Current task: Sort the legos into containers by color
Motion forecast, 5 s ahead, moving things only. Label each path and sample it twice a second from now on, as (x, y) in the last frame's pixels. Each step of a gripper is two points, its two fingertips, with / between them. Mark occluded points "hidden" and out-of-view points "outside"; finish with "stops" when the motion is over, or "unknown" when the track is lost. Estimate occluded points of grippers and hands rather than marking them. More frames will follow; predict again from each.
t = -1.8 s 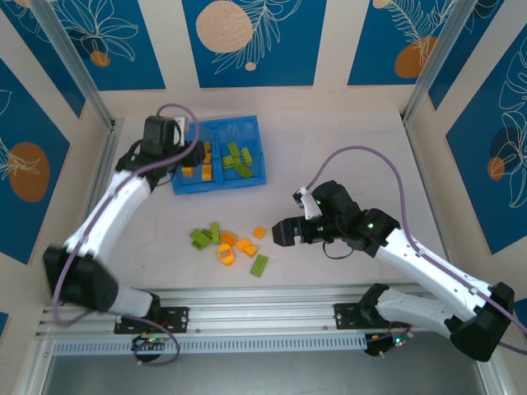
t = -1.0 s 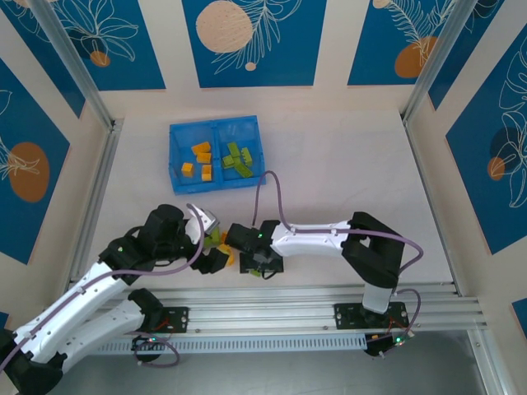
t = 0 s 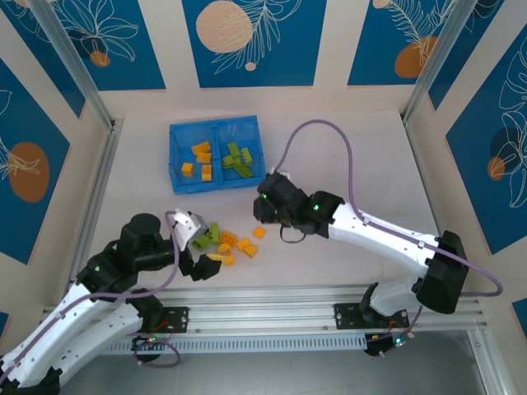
robot's left gripper: (210, 231)/(226, 256) (194, 223)/(216, 247) (192, 224)/(215, 247) (191, 222)/(216, 241) (215, 221)/(241, 231) (252, 223)/(270, 232) (258, 232)/(266, 236) (255, 220)/(262, 224) (202, 153)/(210, 154) (187, 146)/(202, 146) (205, 167)/(221, 171)
robot's right gripper: (260, 206)/(268, 206) (236, 146)/(243, 145) (234, 139)/(246, 136) (233, 129)/(247, 125) (275, 211)/(292, 203) (304, 241)/(325, 237) (303, 243)/(325, 240) (302, 243)/(323, 241) (302, 242)/(323, 240) (301, 240)/(323, 239) (282, 240)/(304, 237)

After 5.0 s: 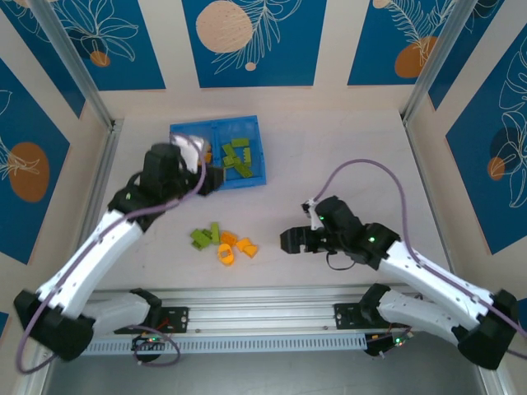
small orange lego brick: (250, 250) hidden hidden hidden (180, 170) hidden (198, 180) stops
green lego brick: (201, 238) hidden (201, 238) (201, 238) (201, 238) (201, 238) (201, 238) (201, 238) (200, 237) (198, 235) (186, 239)
robot's left gripper: (204, 165)/(220, 169) (212, 231)/(224, 244) (208, 230)/(224, 250) (204, 228)/(223, 251) (150, 212)/(183, 222) (117, 221)/(154, 217) (121, 220)/(157, 217) (157, 219)/(189, 222) (201, 221)/(220, 223) (211, 223)/(221, 224) (213, 227)/(219, 228)
robot's right gripper: (283, 240)/(305, 237) (244, 259)/(261, 247) (245, 255)/(259, 244) (245, 250)/(253, 244) (191, 200)/(199, 194) (178, 162)/(186, 157) (180, 159)/(190, 151) (216, 182)/(230, 169) (250, 250)/(270, 238) (254, 248)/(276, 238) (254, 243)/(276, 234)

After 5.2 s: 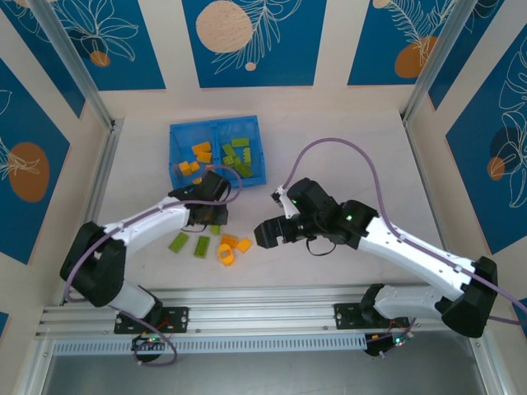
green lego brick: (215, 225) hidden (245, 141) stops
orange lego brick: (229, 241) (229, 241) (229, 241) (229, 241) (229, 241) hidden hidden hidden (195, 170) hidden hidden
orange lego brick: (244, 244) (244, 244) (244, 244) (244, 244) (244, 247) (244, 253) (244, 258) stops
robot's left gripper: (214, 216)/(220, 216) (234, 146)/(241, 146) (238, 127)/(250, 126) (230, 145)/(243, 147) (199, 220)/(214, 234) (195, 225)/(215, 251) (196, 226)/(216, 252) (183, 221)/(207, 246) (131, 217)/(167, 226) (121, 218)/(159, 223) (127, 217)/(165, 222)
robot's right gripper: (258, 235)/(281, 227) (272, 226)/(296, 220) (279, 223)/(304, 219) (271, 222)/(296, 220) (236, 232)/(261, 227) (220, 243)/(235, 237) (224, 243)/(234, 239) (226, 222)/(233, 219) (192, 169)/(199, 165) (190, 170)/(199, 162) (180, 164)/(192, 153)

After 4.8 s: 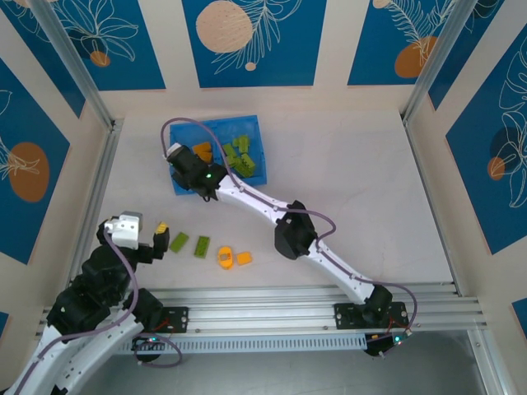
green lego brick: (202, 246) (202, 246) (202, 246) hidden hidden hidden hidden hidden (251, 151) stops
robot's left gripper: (123, 218)/(161, 222) (148, 214)/(182, 224) (183, 234)/(211, 240) (196, 250)/(212, 252) (199, 246)/(207, 247) (227, 180)/(236, 181) (245, 138)/(253, 138) (240, 139)/(254, 139) (179, 216)/(199, 212) (160, 241)/(188, 234) (177, 244)/(191, 241)
robot's right gripper: (182, 173)/(193, 163) (197, 167)/(216, 151) (242, 243)/(260, 223) (237, 257)/(256, 242) (233, 255)/(253, 241) (242, 234)/(265, 223) (264, 231)/(286, 222) (267, 229)/(289, 221) (257, 227)/(281, 220) stops

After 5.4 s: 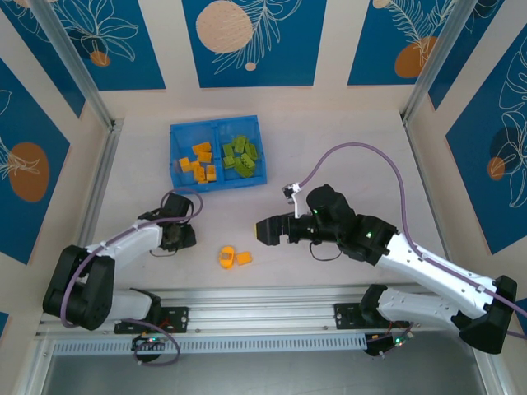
robot's left gripper: (182, 243)/(190, 241) (196, 235)/(204, 234) (242, 170)/(250, 171) (235, 139)/(242, 139) (232, 135)/(246, 135) (211, 159)/(228, 161) (168, 217)/(196, 224) (161, 226)/(192, 235) (162, 227)/(192, 236) (164, 226)/(195, 237) (150, 224)/(183, 231)
robot's right gripper: (256, 227)/(278, 221) (255, 228)/(278, 222) (260, 225)/(284, 219) (275, 223)/(303, 216) (275, 221)/(304, 212) (258, 228)/(287, 217) (216, 243)/(244, 235) (220, 253)/(236, 249) (220, 256)/(232, 254) (214, 241)/(226, 238) (192, 175)/(204, 171)

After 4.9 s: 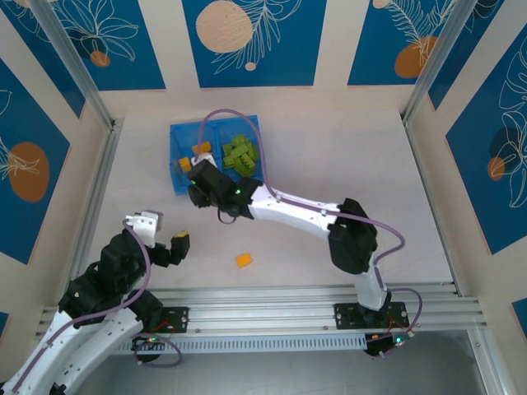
robot's left gripper: (152, 224)/(185, 232) (148, 225)/(181, 231) (148, 225)/(181, 231) (146, 225)/(180, 231) (205, 239)/(228, 250) (237, 252)/(253, 267) (240, 255)/(247, 263) (234, 245)/(241, 251) (193, 157)/(202, 157) (187, 137)/(195, 137) (174, 148)/(189, 146)
robot's right gripper: (196, 189)/(208, 185) (182, 156)/(192, 151) (174, 157)/(189, 149) (180, 146)/(196, 137) (273, 214)/(300, 202) (308, 223)/(336, 218) (303, 227)/(329, 223) (290, 233)/(311, 230) (290, 224)/(311, 223) (291, 223)/(312, 223) (300, 217)/(323, 218)

